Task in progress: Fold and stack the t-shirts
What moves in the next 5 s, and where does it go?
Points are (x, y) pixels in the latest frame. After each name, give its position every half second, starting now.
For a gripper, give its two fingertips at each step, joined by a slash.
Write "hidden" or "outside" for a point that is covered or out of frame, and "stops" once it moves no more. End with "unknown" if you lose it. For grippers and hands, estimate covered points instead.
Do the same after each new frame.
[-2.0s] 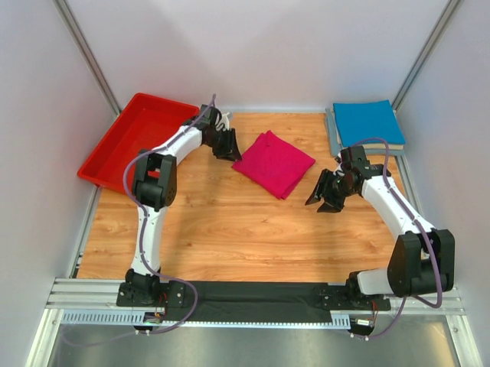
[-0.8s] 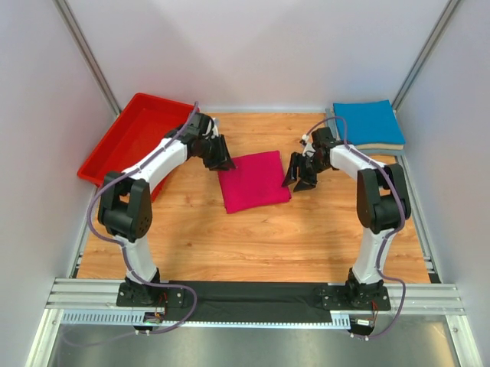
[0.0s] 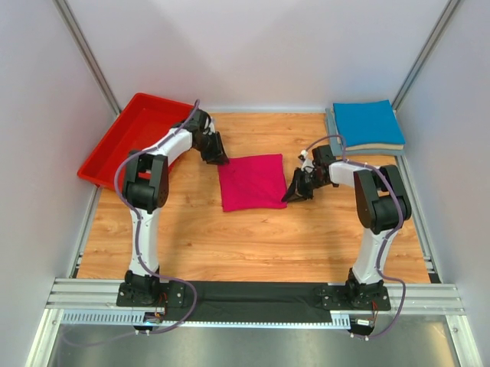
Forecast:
robot's left gripper: (225, 164)/(229, 162) (230, 169)/(234, 167) (225, 179)/(228, 178) (222, 186)/(225, 185) (216, 212)/(220, 211) (220, 195)/(228, 192) (218, 195)/(220, 194) (221, 196)/(221, 196) (217, 198)/(217, 198) (199, 196)/(200, 195) (197, 206)/(198, 206)
robot's right gripper: (283, 201)/(283, 201) (287, 174)/(288, 175) (281, 179)/(282, 179) (284, 191)/(285, 191) (288, 201)/(290, 202) (278, 160)/(291, 165) (273, 173)/(285, 176) (269, 177)/(278, 178) (269, 179)/(274, 180) (274, 180)/(274, 180) (284, 172)/(285, 172)

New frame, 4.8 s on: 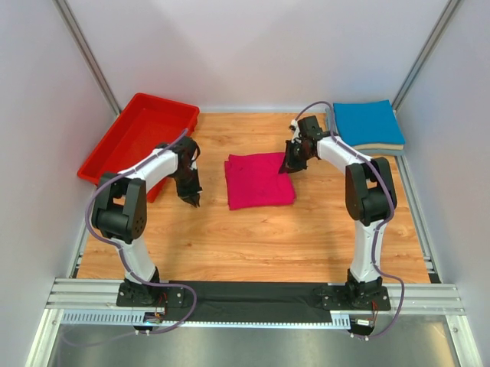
folded magenta t-shirt: (260, 180) (262, 180) (262, 180) (261, 180) (267, 174) (287, 158) (307, 141) (348, 117) (361, 114) stops
robot's left gripper: (197, 205)/(198, 205) (206, 200)/(210, 199) (222, 187)/(227, 185) (216, 192)/(220, 190) (209, 199)/(213, 197) (210, 191)/(215, 189) (214, 186)/(219, 185) (220, 175)/(225, 173) (221, 173)/(227, 171) (218, 157)/(229, 154) (203, 165)/(224, 161)
robot's right gripper: (282, 172)/(282, 173) (281, 174)/(287, 176) (277, 176)/(285, 179) (278, 180)/(281, 180) (284, 160)/(284, 160) (314, 145)/(315, 145) (326, 132)/(326, 132) (364, 104)/(364, 104) (380, 109)/(402, 112) (349, 102)/(374, 111) (332, 151)/(357, 163)

